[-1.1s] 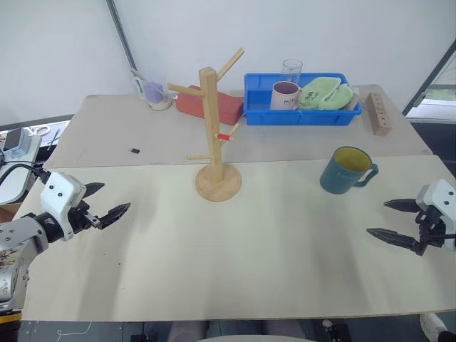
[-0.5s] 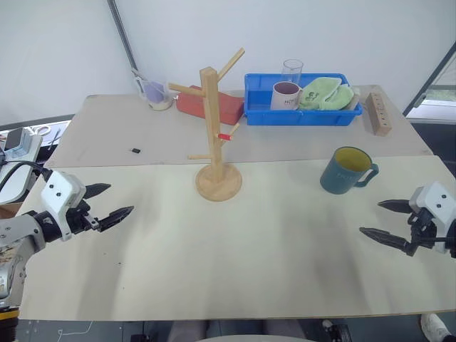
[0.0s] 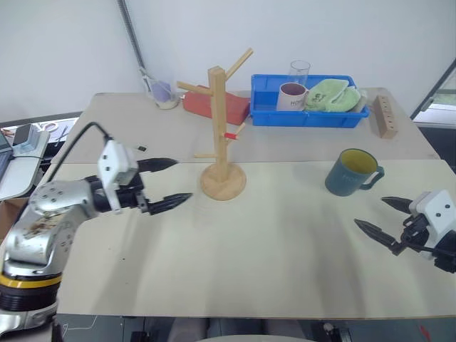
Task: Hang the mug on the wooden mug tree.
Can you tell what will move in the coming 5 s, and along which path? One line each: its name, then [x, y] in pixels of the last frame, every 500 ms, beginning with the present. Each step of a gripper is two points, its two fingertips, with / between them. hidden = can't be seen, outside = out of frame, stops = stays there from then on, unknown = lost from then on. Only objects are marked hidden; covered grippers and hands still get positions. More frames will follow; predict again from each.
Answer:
teal mug with yellow interior: [352, 172] [347, 170] [347, 170] [346, 170] [343, 169] [340, 168] [343, 167] [308, 163] [266, 159] [236, 153] [231, 154]
wooden mug tree: [221, 136] [215, 137] [215, 137] [215, 137] [214, 137] [210, 137] [210, 137] [209, 137] [209, 136] stops
left gripper: [178, 162]/[193, 194] [259, 171]/[261, 214] [275, 182]/[274, 225] [277, 187]/[277, 229] [279, 186]/[279, 229] [281, 184]/[281, 227] [279, 180]/[280, 223] [243, 172]/[251, 211] [204, 164]/[218, 198] [181, 159]/[198, 190] [182, 157]/[199, 189]
right gripper: [354, 219]/[381, 199] [365, 198]/[404, 193] [370, 192]/[403, 195] [362, 177]/[391, 182] [358, 176]/[384, 178] [356, 174]/[376, 174] [358, 176]/[363, 172] [320, 158]/[324, 155] [273, 138]/[276, 134] [239, 121]/[241, 117] [232, 122]/[235, 117]

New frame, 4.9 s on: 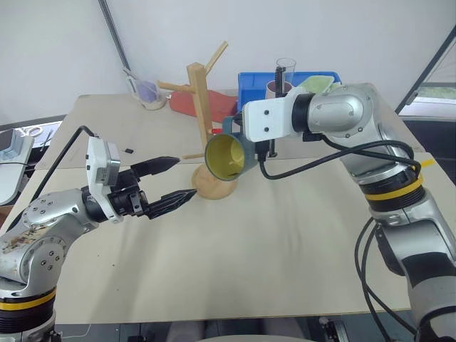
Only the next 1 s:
left gripper: [180, 159]/[197, 190] [187, 152]/[204, 185] [192, 143]/[210, 175]
right gripper: [232, 120]/[235, 116] [229, 128]/[233, 123] [231, 125]/[238, 103]

